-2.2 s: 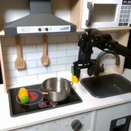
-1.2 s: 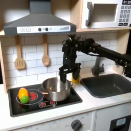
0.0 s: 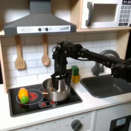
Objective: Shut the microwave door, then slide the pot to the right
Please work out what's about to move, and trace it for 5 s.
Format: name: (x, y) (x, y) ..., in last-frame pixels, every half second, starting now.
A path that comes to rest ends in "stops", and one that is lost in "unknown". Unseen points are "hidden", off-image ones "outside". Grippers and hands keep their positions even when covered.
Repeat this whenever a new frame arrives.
steel pot: (57, 89) (56, 89) (55, 89) (54, 89) (53, 89) (52, 90) (51, 90) (51, 90) (48, 90) (47, 90) (45, 91)
gripper: (61, 86) (57, 87) (52, 87) (48, 86) (46, 86) (48, 87) (53, 89) (49, 88) (43, 89) (41, 90) (40, 89)

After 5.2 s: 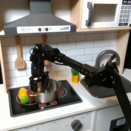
gripper: (38, 89) (40, 92) (44, 90) (44, 91) (45, 85) (47, 78) (47, 73) (46, 74) (45, 75) (47, 81) (48, 86)

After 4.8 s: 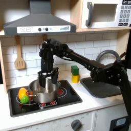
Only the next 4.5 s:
steel pot: (44, 91) (44, 91) (44, 91) (44, 91) (49, 90) (57, 89) (66, 89) stops
gripper: (48, 84) (47, 87) (45, 88) (48, 91) (52, 90) (61, 89) (70, 87) (71, 87) (70, 80) (69, 80)

